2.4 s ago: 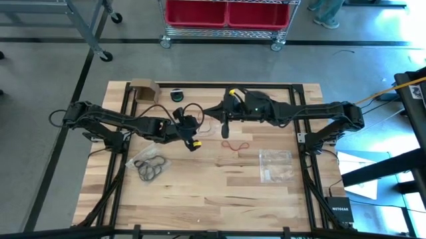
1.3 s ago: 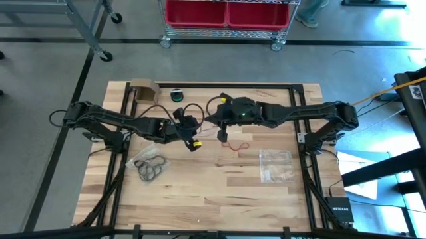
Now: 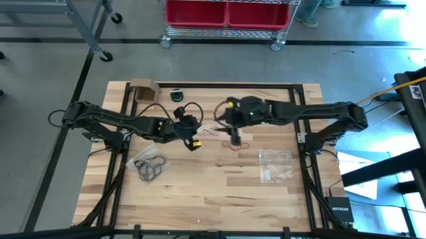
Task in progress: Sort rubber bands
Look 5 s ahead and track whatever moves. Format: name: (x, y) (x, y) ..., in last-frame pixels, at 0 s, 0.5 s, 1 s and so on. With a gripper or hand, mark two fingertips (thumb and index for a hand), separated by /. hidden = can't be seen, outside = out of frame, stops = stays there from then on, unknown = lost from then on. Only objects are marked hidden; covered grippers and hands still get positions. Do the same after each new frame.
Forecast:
robot's right gripper: (214, 131)/(214, 122) (218, 134)/(217, 127) (211, 133)/(211, 126) (225, 140)/(223, 133) (212, 131)/(212, 124) (217, 138)/(217, 130) (210, 130)/(210, 123) (217, 135)/(218, 127) (239, 153)/(240, 146) (233, 153)/(234, 147) (233, 151)/(233, 151)

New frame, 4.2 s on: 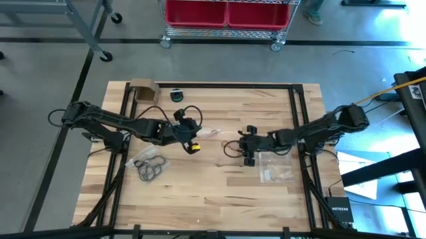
red rubber band: (235, 146) (235, 146) (234, 146) (230, 145) (221, 137) (210, 130) (207, 129) (207, 129) (204, 128) (202, 131) (202, 132)
robot's right gripper: (237, 151)/(238, 144) (233, 153)/(233, 150) (233, 151)/(233, 151) (235, 145)/(235, 145) (226, 133)/(226, 133) (210, 122)/(210, 122) (206, 120)/(206, 120) (206, 119)/(206, 119) (203, 119)/(203, 119) stops

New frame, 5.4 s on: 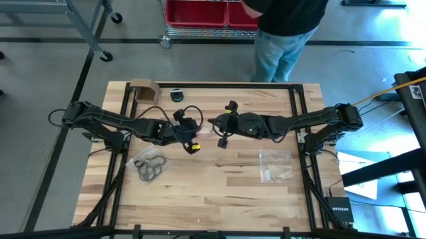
thin red rubber band: (204, 135) (204, 134) (205, 137) (206, 140) (206, 141) (206, 143) (207, 141) (207, 142) (207, 143) (209, 146) (210, 146)
red rubber band: (202, 133) (202, 133) (204, 136) (205, 140) (206, 141) (206, 143) (207, 141) (206, 142) (206, 143) (208, 146) (209, 146)
hand on the right: outside outside outside outside outside outside outside (282, 64)/(285, 68) (318, 41)/(321, 45) (339, 50)/(341, 55) (330, 46)/(333, 51)
robot's left gripper: (201, 127)/(201, 127) (201, 127)/(201, 127) (201, 129)/(201, 129) (202, 133)/(202, 133) (202, 135)/(202, 135) (203, 135)/(203, 135) (203, 134)/(203, 134) (203, 135)/(203, 135) (203, 135)/(203, 135) (201, 133)/(201, 135) (213, 129)/(214, 140)
robot's right gripper: (209, 121)/(209, 121) (208, 126)/(209, 125) (214, 132)/(215, 123) (235, 138)/(236, 130) (232, 144)/(233, 136) (228, 145)/(229, 138) (228, 146)/(228, 139) (225, 144)/(225, 136) (223, 139)/(223, 138) stops

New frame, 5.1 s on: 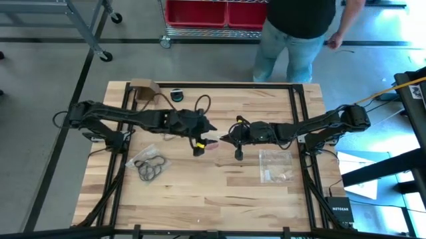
clear zip bag: (207, 141) (207, 141) (206, 141) (204, 141) (202, 141) (200, 141) (200, 140) (200, 138) (200, 139) (199, 141) (198, 142)
hand on the right: (327, 44)/(331, 49) outside outside outside outside outside outside (362, 27)/(365, 31) (368, 26)/(370, 29) (375, 25)/(378, 27) (383, 23)/(385, 25)
robot's right gripper: (220, 139)/(220, 139) (219, 139)/(219, 139) (219, 139)/(219, 139) (219, 138)/(219, 138) (219, 138)/(219, 138) (217, 141)/(218, 135) (215, 139)/(215, 138) (217, 130)/(217, 130) (219, 132)/(219, 132) (216, 139)/(216, 134) (213, 140)/(213, 138)

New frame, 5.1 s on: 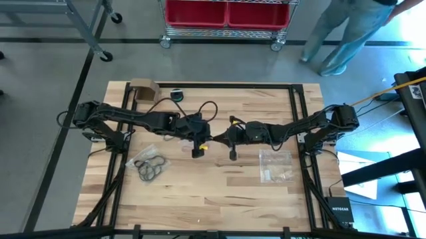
robot's left gripper: (212, 137)/(212, 138) (209, 143)/(209, 144) (210, 143)/(210, 143) (211, 142)/(211, 143) (211, 142)/(211, 142) (211, 141)/(211, 142) (205, 144)/(205, 145) (202, 144)/(202, 145) (206, 143)/(206, 144) (208, 143)/(208, 144) (206, 138)/(206, 142)
robot's right gripper: (213, 140)/(213, 139) (216, 151)/(216, 151) (215, 144)/(215, 143) (215, 147)/(215, 141) (212, 144)/(212, 139) (211, 137)/(211, 137) (211, 128)/(211, 128) (213, 136)/(213, 136) (210, 147)/(210, 141) (207, 145)/(207, 142) (207, 142)/(207, 142)

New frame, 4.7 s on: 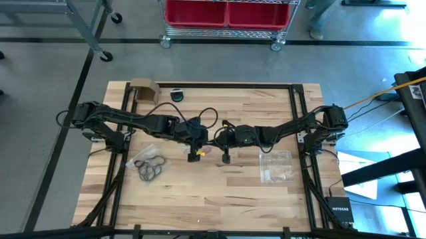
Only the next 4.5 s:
thin red rubber band: (204, 149) (204, 148) (204, 148) (204, 147) (203, 145) (210, 160) (206, 162) stops
red rubber band: (204, 149) (204, 148) (204, 148) (204, 147) (203, 145) (212, 159) (208, 161) stops
clear zip bag: (197, 146) (197, 145) (197, 144) (196, 144) (197, 143) (204, 156) (201, 157) stops
hand on the left: outside outside outside outside (326, 6)/(321, 7) outside outside (298, 22)/(295, 24) outside outside
hand on the right: outside outside outside (368, 7)/(369, 11) (353, 51)/(354, 57) (313, 52)/(311, 57) (311, 66)/(311, 71) (306, 78)/(308, 82) (287, 73)/(287, 77) (281, 69)/(281, 74)
robot's left gripper: (208, 143)/(208, 144) (204, 135)/(204, 141) (206, 138)/(206, 144) (207, 139)/(207, 142) (207, 140)/(207, 140) (207, 140)/(207, 140) (202, 140)/(202, 141) (194, 140)/(196, 146) (196, 145)/(197, 149) (199, 146)/(201, 151)

